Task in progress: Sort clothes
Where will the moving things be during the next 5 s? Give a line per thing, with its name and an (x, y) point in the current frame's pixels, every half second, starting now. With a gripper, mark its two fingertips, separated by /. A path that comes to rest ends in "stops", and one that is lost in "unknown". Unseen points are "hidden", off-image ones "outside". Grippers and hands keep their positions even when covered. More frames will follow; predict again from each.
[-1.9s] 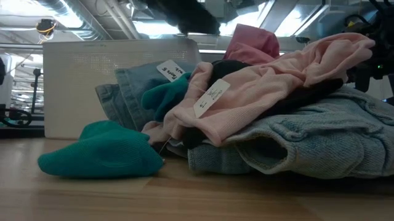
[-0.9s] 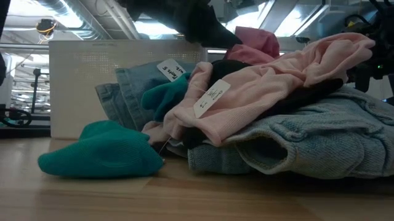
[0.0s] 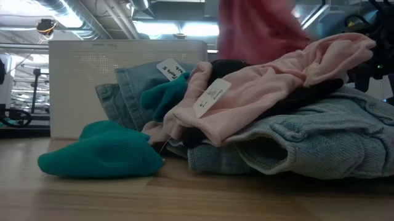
dark pink garment: (259, 26) (193, 12) (160, 19) (146, 26) (146, 31) hidden hidden hidden hidden hidden hidden
robot's left gripper: outside outside outside (144, 12)/(144, 12) (144, 24)/(144, 24) (141, 30)/(141, 30) (138, 37)/(138, 37) (141, 45)/(146, 46) (161, 24)/(162, 18) (162, 10)/(156, 3) outside

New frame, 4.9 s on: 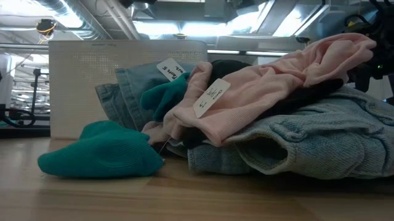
light pink sock with tag: (271, 85) (271, 85) (271, 85) (271, 85) (272, 85) (274, 85) (277, 86) (283, 72) (295, 38) hidden hidden
light pink sock: (180, 106) (180, 106) (180, 106) (181, 105) (181, 105) (180, 112) (177, 121) (173, 122) (165, 112) (188, 116) (187, 121)
black garment: (255, 99) (255, 99) (255, 99) (255, 99) (255, 99) (256, 100) (258, 101) (256, 94) (249, 77) (211, 14) (199, 47)
teal sock: (166, 97) (166, 97) (166, 97) (166, 97) (166, 97) (163, 101) (160, 107) (154, 109) (145, 106) (145, 93) (133, 112)
robot's left gripper: (153, 0)/outside outside outside (211, 62)/(209, 55) (223, 47)/(221, 37) (238, 56)/(238, 45) (233, 95)/(233, 90) (240, 92)/(240, 88) outside outside outside

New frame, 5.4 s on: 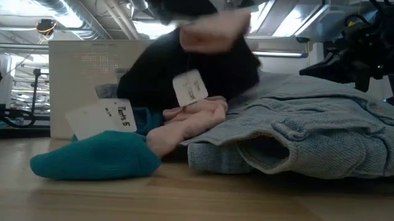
light pink sock with tag: (217, 32) (236, 69) (238, 68) (239, 70) (240, 73) (240, 73) (241, 75) (242, 72) (237, 27) (182, 14) (158, 23)
black garment: (190, 74) (190, 78) (190, 79) (190, 79) (190, 79) (190, 79) (189, 82) (188, 86) (193, 78) stops
robot's left gripper: (213, 15)/(213, 15) (231, 56)/(232, 56) (230, 65)/(235, 60) (226, 29)/(233, 16) outside (227, 50)/(230, 42) (230, 46)/(228, 36) (232, 72)/(232, 70) outside outside outside

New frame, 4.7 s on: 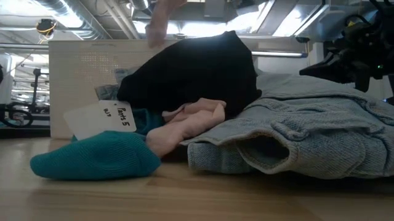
light pink sock with tag: (161, 18) (156, 26) (154, 36) (151, 49) (151, 50) (150, 51) (149, 52) (149, 52) (148, 52) (145, 51) (143, 43)
robot's left gripper: outside (161, 8)/(161, 8) (154, 21)/(155, 21) (141, 40)/(144, 41) (146, 38)/(150, 37) (143, 4)/outside outside (149, 13)/(148, 5) (156, 42)/(158, 46) (157, 39)/(157, 41) (155, 11)/(155, 12)

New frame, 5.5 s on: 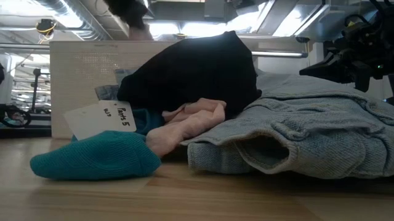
light pink sock: (187, 125) (187, 125) (187, 125) (187, 125) (187, 124) (186, 120) (181, 101) (176, 82) (170, 50) (161, 10) (140, 23)
black garment: (194, 76) (194, 76) (194, 76) (194, 76) (194, 78) (194, 80) (197, 79) (200, 78) (198, 81) (190, 87) (190, 87)
teal sock: (123, 126) (123, 126) (123, 126) (123, 126) (123, 126) (123, 127) (120, 129) (118, 131) (115, 132) (111, 131) (111, 131)
teal sock: (98, 157) (98, 157) (98, 157) (98, 157) (98, 157) (98, 157) (94, 158) (91, 159) (88, 159) stops
robot's left gripper: (141, 25)/(142, 26) (135, 44)/(140, 47) (143, 7)/(143, 1) (137, 3)/outside (164, 80)/(149, 83) (185, 110)/(180, 119) (187, 131)/(183, 138) (190, 88)/(190, 88) outside outside outside

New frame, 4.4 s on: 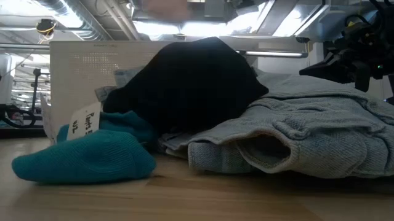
light pink sock: (166, 7) (142, 21) (136, 26) hidden hidden hidden hidden hidden hidden hidden hidden
black garment: (190, 87) (190, 87) (190, 87) (190, 87) (190, 87) (190, 87) (190, 87) (190, 87) (190, 87) (190, 87) (201, 94)
teal sock: (111, 131) (111, 131) (111, 131) (111, 131) (111, 131) (111, 131) (111, 131) (111, 131) (111, 131) (111, 131) (118, 127)
robot's left gripper: outside outside (127, 7)/(131, 6) (122, 25)/(127, 21) outside (140, 1)/outside outside outside outside outside outside
robot's right gripper: (298, 69)/(298, 68) (298, 69)/(298, 68) (298, 69)/(298, 68) (298, 69)/(298, 68) (298, 69)/(298, 68) (298, 70)/(297, 69) (307, 30)/(305, 32) outside outside outside (110, 44)/(107, 41)

